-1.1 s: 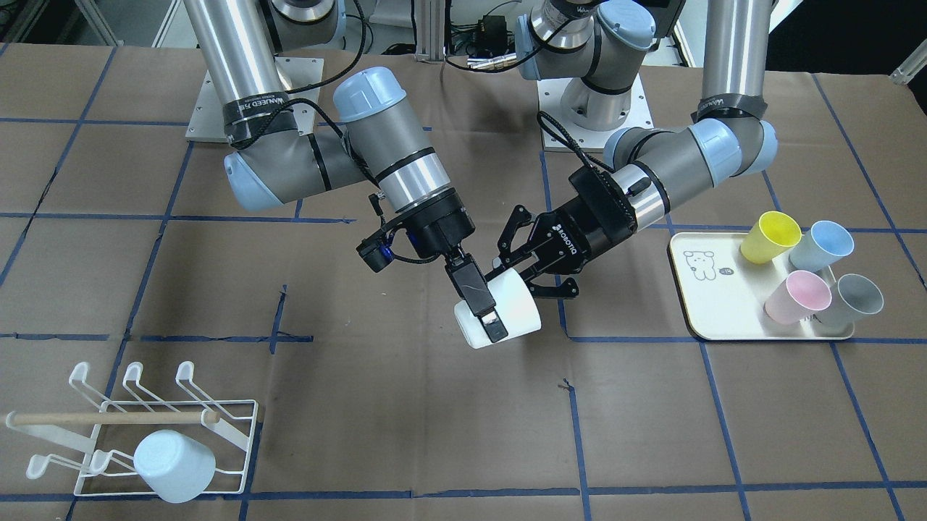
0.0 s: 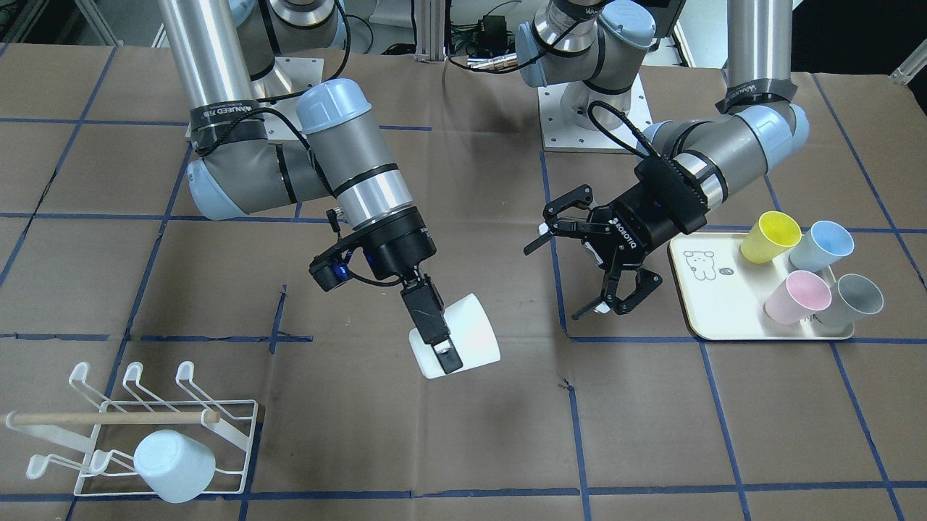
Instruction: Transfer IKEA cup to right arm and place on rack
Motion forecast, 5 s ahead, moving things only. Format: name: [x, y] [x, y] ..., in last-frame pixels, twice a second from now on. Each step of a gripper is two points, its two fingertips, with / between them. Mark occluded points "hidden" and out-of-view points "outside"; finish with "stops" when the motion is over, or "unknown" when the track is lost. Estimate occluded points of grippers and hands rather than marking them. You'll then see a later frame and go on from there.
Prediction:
white cup: [455, 337] [346, 375] [217, 403] [85, 430] [20, 453] [5, 473] [13, 472] [24, 467] [38, 469] [51, 473] [61, 476]
robot's left gripper: [569, 316]/[525, 255] [637, 323]/[584, 264] [715, 373]/[648, 329] [713, 363]/[640, 346] [706, 254]/[637, 255] [684, 209]/[617, 213] [674, 210]/[608, 214] [678, 218]/[611, 222] [679, 214]/[611, 219] [670, 213]/[602, 218] [671, 215]/[603, 220]
robot's right gripper: [452, 370]/[451, 357] [347, 406]/[335, 406] [227, 431]/[177, 446] [81, 454]/[9, 473] [8, 479]/outside [3, 493]/outside [21, 490]/outside [38, 483]/outside [40, 482]/outside [45, 474]/outside [7, 470]/outside

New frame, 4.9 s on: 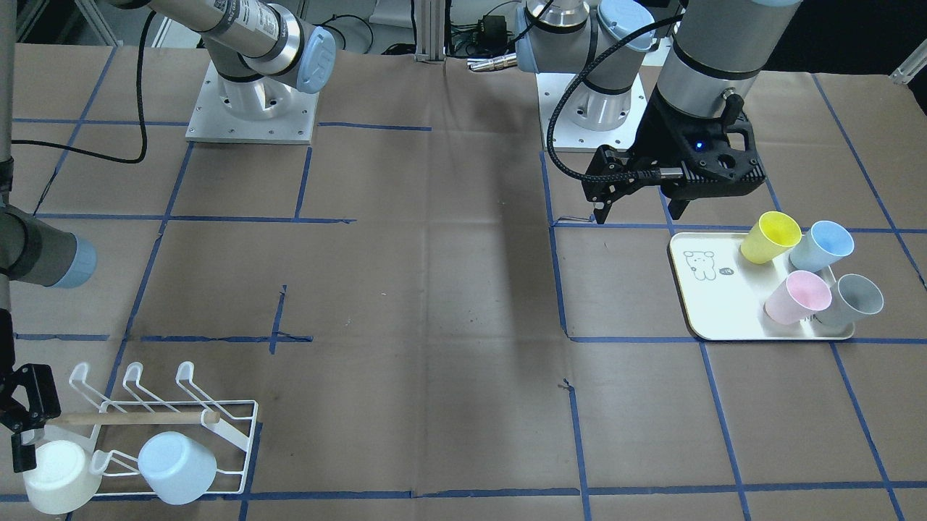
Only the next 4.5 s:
robot's right gripper: [22, 473]/outside outside [56, 409]/outside [206, 322]/[140, 331] [298, 248]/[235, 264] [280, 182]/[210, 193] [275, 153]/[204, 159] stops

